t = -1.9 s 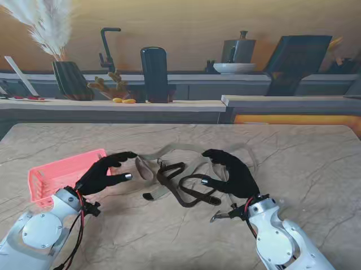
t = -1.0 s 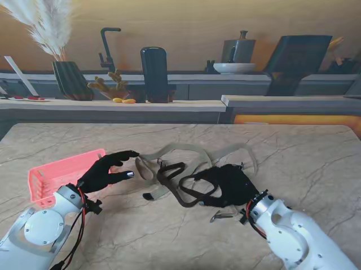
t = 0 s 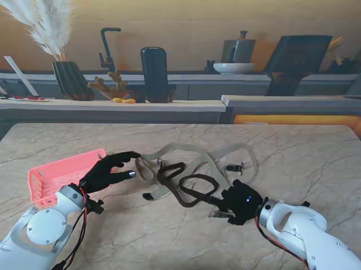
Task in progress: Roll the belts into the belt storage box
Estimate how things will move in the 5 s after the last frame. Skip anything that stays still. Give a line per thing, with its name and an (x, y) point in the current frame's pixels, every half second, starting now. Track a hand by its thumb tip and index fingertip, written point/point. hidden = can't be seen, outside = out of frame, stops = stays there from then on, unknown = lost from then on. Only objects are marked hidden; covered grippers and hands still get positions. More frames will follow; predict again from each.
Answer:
khaki woven belt with silver buckle: (187, 170) (186, 165) (184, 161) (180, 157) (177, 154) (178, 153) (178, 155) (177, 157) stops
left hand: (135, 174)/(140, 155) (151, 170)/(154, 152) (165, 167)/(166, 149) (181, 163)/(176, 148) (196, 159)/(185, 146) (197, 160)/(187, 148) (195, 160)/(186, 147) (194, 163)/(186, 148) (194, 167)/(186, 152) (195, 171)/(187, 156) (196, 174)/(188, 159)
right hand: (228, 221)/(218, 207) (215, 189)/(211, 178) (202, 159)/(205, 151) (192, 150)/(196, 142) (182, 141)/(186, 132) (184, 136)/(190, 128) (185, 136)/(191, 132) (189, 142)/(192, 135) (194, 144)/(194, 131) (193, 152)/(191, 131) (189, 159)/(187, 136)

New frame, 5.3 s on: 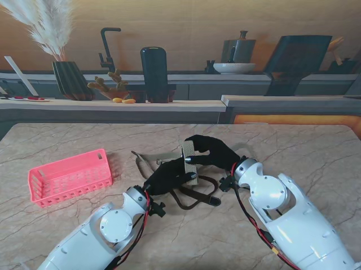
khaki woven belt with silver buckle: (179, 160) (179, 161) (179, 161) (181, 158) (184, 154) (183, 156) (181, 159) (178, 160) (176, 161) (174, 163) (173, 163)
left hand: (196, 175)/(189, 160) (196, 175)/(189, 160) (195, 175)/(188, 159) (190, 171)/(185, 154) (185, 167)/(184, 151) (186, 167)/(184, 154) (186, 167)/(181, 149) (185, 172)/(184, 140) (183, 175)/(187, 140) (179, 175)/(186, 146) (178, 170)/(182, 151)
right hand: (186, 160)/(185, 141) (186, 157)/(185, 145) (184, 155)/(186, 143) (186, 146)/(192, 136) (190, 136)/(198, 130) (188, 139)/(197, 134) (186, 141)/(194, 138) (185, 141)/(193, 141) (183, 144)/(190, 147) (181, 149)/(186, 154) (179, 153)/(183, 160)

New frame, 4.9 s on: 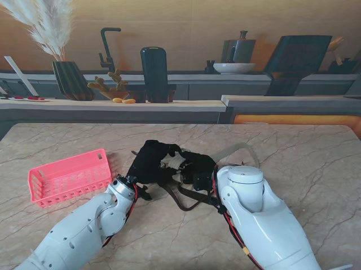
khaki woven belt with silver buckle: (173, 163) (173, 164) (171, 162) (169, 161) (170, 161) (171, 159) (171, 159) (175, 157) (178, 155) (177, 156) (176, 158)
left hand: (177, 171)/(182, 151) (183, 167)/(183, 154) (180, 160)/(179, 148) (178, 153)/(174, 142) (179, 151)/(175, 140) (179, 149)/(174, 138) (182, 147)/(178, 137) (178, 152)/(178, 134) (175, 165)/(180, 137) (177, 165)/(181, 138) (178, 164)/(184, 147)
right hand: (179, 152)/(183, 160) (179, 156)/(182, 162) (180, 161)/(183, 156) (182, 166)/(184, 150) (177, 165)/(179, 146) (173, 161)/(179, 145) (172, 159)/(180, 144) (178, 151)/(187, 144) (183, 147)/(191, 145) (180, 148)/(188, 149) (183, 150)/(186, 154)

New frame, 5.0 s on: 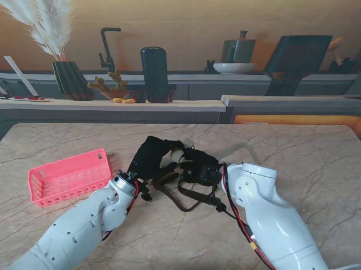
khaki woven belt with silver buckle: (176, 158) (174, 160) (172, 163) (172, 162) (172, 162) (172, 162) (173, 161) (181, 158) (184, 158) (182, 160) (180, 162)
left hand: (178, 164)/(184, 147) (178, 167)/(182, 153) (178, 167)/(180, 155) (175, 161)/(175, 149) (175, 158)/(173, 146) (177, 158)/(175, 146) (178, 155)/(176, 142) (178, 159)/(179, 139) (179, 165)/(183, 145) (181, 167)/(185, 149) (182, 170)/(187, 153)
right hand: (183, 150)/(186, 154) (182, 155)/(184, 159) (180, 159)/(182, 165) (185, 160)/(186, 165) (187, 169)/(187, 154) (178, 170)/(178, 148) (174, 164)/(178, 146) (183, 152)/(190, 144) (189, 146)/(196, 147) (188, 148)/(192, 152) (186, 151)/(189, 157)

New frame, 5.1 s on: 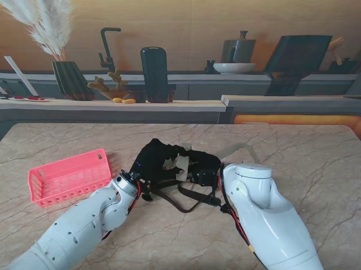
left hand: (182, 170)/(188, 154) (182, 168)/(186, 154) (182, 165)/(181, 152) (177, 159)/(175, 146) (178, 158)/(174, 146) (178, 157)/(174, 145) (178, 156)/(174, 144) (179, 154)/(174, 143) (181, 153)/(176, 141) stops
right hand: (186, 151)/(188, 158) (183, 155)/(186, 163) (184, 157)/(186, 170) (190, 161)/(190, 153) (185, 170)/(182, 147) (182, 170)/(180, 146) (182, 168)/(180, 146) (182, 166)/(181, 147) (183, 163)/(184, 145) (184, 164)/(187, 146) (181, 166)/(186, 147)

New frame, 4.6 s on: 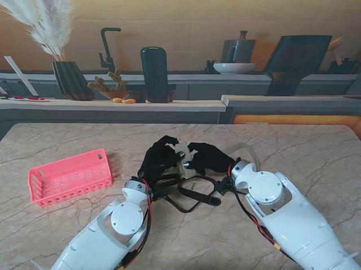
khaki woven belt with silver buckle: (184, 160) (183, 160) (184, 160) (187, 157) (191, 154) (189, 158) (189, 161) (187, 161) (185, 162) (181, 163) (178, 160)
left hand: (184, 154)/(178, 142) (183, 155)/(177, 145) (183, 152)/(180, 142) (184, 156)/(183, 141) (185, 167)/(185, 144) (186, 170)/(188, 146) (186, 174)/(189, 151) (186, 173)/(190, 153) (185, 172)/(189, 154) (183, 168)/(185, 153) (178, 163)/(179, 150)
right hand: (184, 165)/(187, 147) (180, 166)/(186, 147) (180, 164)/(188, 147) (182, 158)/(192, 146) (186, 148)/(197, 146) (187, 148)/(196, 151) (187, 149)/(195, 153) (188, 149)/(195, 154) (187, 151)/(193, 157) (185, 154)/(188, 164) (187, 159)/(190, 164)

